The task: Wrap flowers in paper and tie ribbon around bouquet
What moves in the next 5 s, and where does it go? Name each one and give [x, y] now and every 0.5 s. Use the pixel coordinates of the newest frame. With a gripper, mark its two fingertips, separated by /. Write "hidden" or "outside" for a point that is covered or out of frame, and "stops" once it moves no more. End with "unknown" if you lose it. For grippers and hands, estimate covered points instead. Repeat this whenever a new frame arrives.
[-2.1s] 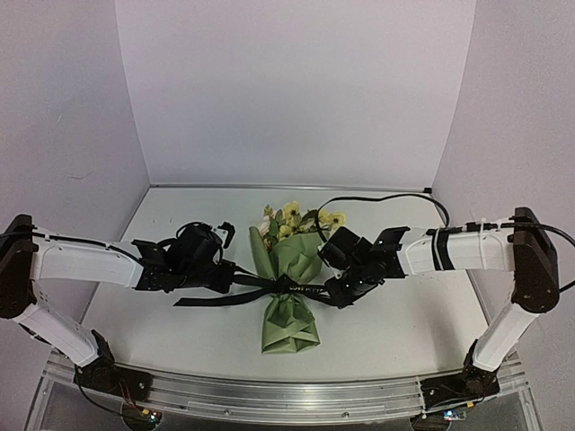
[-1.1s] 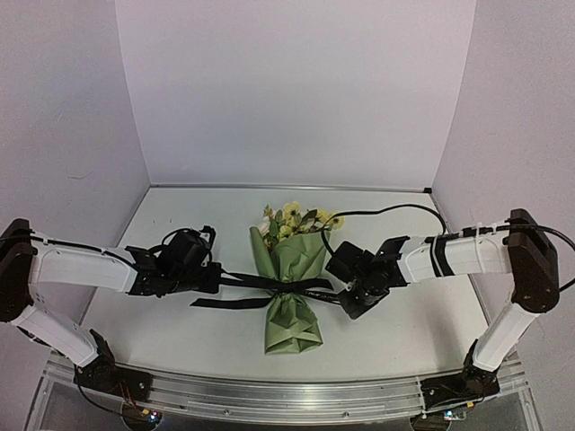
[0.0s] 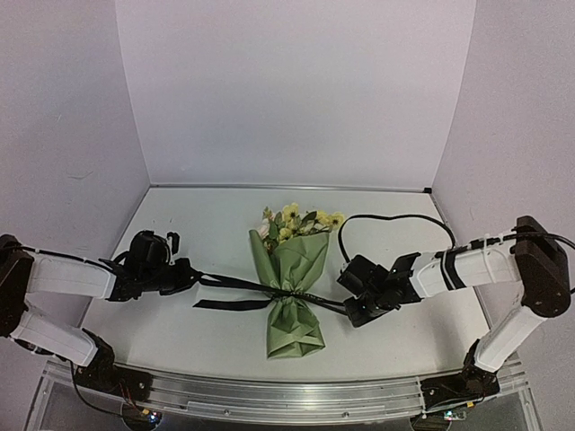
bouquet wrapped in green paper: [293, 276] [291, 280] [293, 285] [295, 286] [295, 286] [295, 286] [295, 286] [296, 286] stops
black printed ribbon: [266, 293] [264, 297] [270, 304] [275, 307] [275, 307] [275, 307] [275, 307] [277, 308] [282, 309] stops
left gripper: [202, 274]/[200, 277] [194, 279]/[193, 281] [190, 276]/[190, 279] [210, 261]/[210, 265] [225, 266]/[225, 270] [230, 268]/[230, 271] [235, 269]/[235, 273] [271, 279]/[269, 283] [292, 297]/[290, 302] [296, 303]/[293, 308] [297, 303]/[294, 308]
right gripper: [344, 304]/[347, 312] [346, 310]/[348, 319] [352, 317]/[356, 328] [349, 311]/[354, 323] [318, 311]/[323, 318] [314, 309]/[319, 316] [312, 307]/[317, 313] [314, 305]/[318, 311] [318, 306]/[321, 313] stops

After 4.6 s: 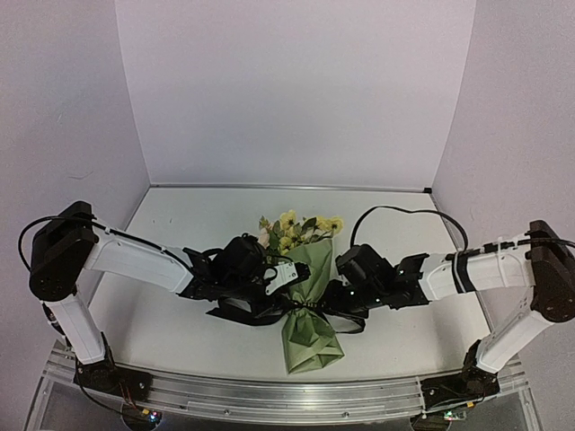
left gripper: [296, 303]/[293, 308] [298, 303]/[295, 308] [303, 301]/[300, 306] [307, 302]/[304, 307] stops
right gripper: [316, 304]/[320, 310] [320, 303]/[323, 308] [322, 303]/[324, 307] [322, 302]/[325, 306] [327, 302]/[329, 305] [338, 302]/[340, 306] [349, 301]/[351, 305] [359, 303]/[360, 307] [366, 304]/[368, 307] [370, 304]/[372, 308] [372, 305]/[374, 309]

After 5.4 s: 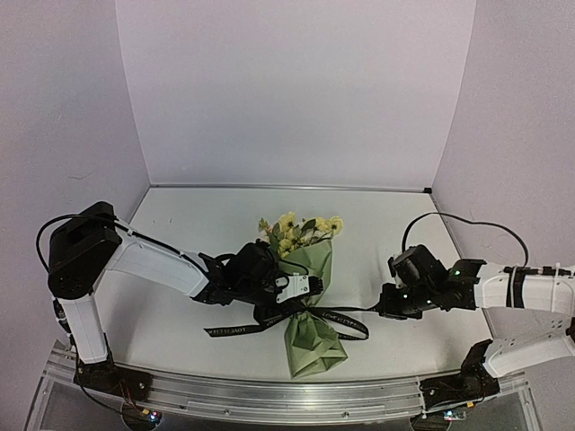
left gripper: [305, 306]/[303, 311] [305, 306]/[302, 311] [291, 290]/[288, 295] [262, 269]/[261, 274] [253, 285]/[252, 291] [260, 294]/[258, 303] [263, 295]/[260, 304] [259, 285]/[257, 293] [255, 280]/[254, 286] [253, 281]/[252, 287] [252, 284]/[250, 290]
right gripper: [372, 307]/[374, 311] [374, 309]/[376, 312] [372, 310]/[373, 315] [365, 318]/[369, 327] [357, 318]/[362, 328] [346, 312]/[353, 323] [356, 315]/[361, 326] [350, 321]/[355, 332] [343, 321]/[349, 331] [342, 317]/[348, 326] [341, 311]/[346, 319]

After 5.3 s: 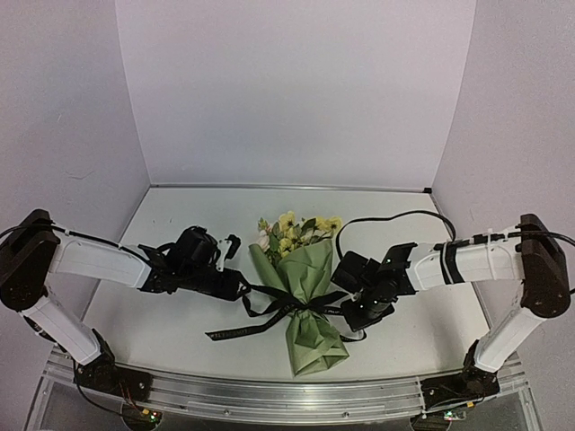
bouquet wrapped in green paper: [301, 288] [301, 288] [301, 288] [299, 288] [296, 287] [293, 286] stops
black printed ribbon: [288, 311] [288, 311] [288, 311] [285, 310] [280, 308] [277, 308] [274, 309] stops
left gripper: [252, 286]/[249, 291] [253, 293]/[250, 299] [255, 300]/[251, 308] [249, 299]/[245, 307] [236, 290]/[233, 297] [228, 287]/[225, 294] [222, 287]/[220, 294] [220, 283]/[218, 289] [222, 273]/[221, 279] [225, 263]/[224, 268] [228, 254]/[227, 259]
right gripper: [341, 307]/[345, 315] [339, 306]/[343, 314] [337, 304]/[341, 312] [337, 304]/[341, 312] [338, 306]/[342, 313] [338, 308]/[341, 316] [336, 312]/[339, 319] [335, 315]/[339, 322] [335, 319]/[343, 324] [335, 324]/[347, 327] [337, 314]/[347, 317]

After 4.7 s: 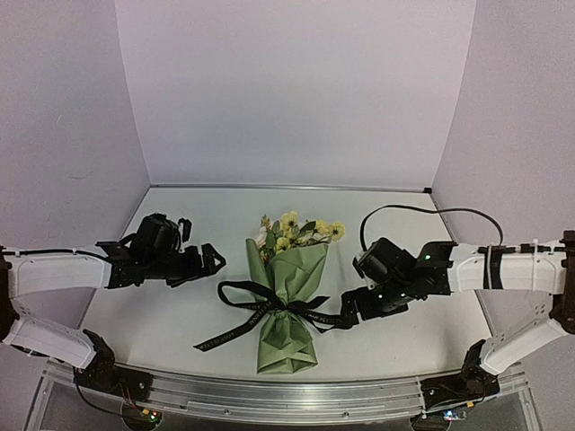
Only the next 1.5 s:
left gripper: [226, 260]/[225, 265] [229, 251]/[229, 256] [233, 242]/[233, 248] [236, 235]/[236, 242]
right gripper: [335, 325]/[348, 328] [338, 308]/[346, 311] [340, 291]/[344, 295] [342, 278]/[343, 283]

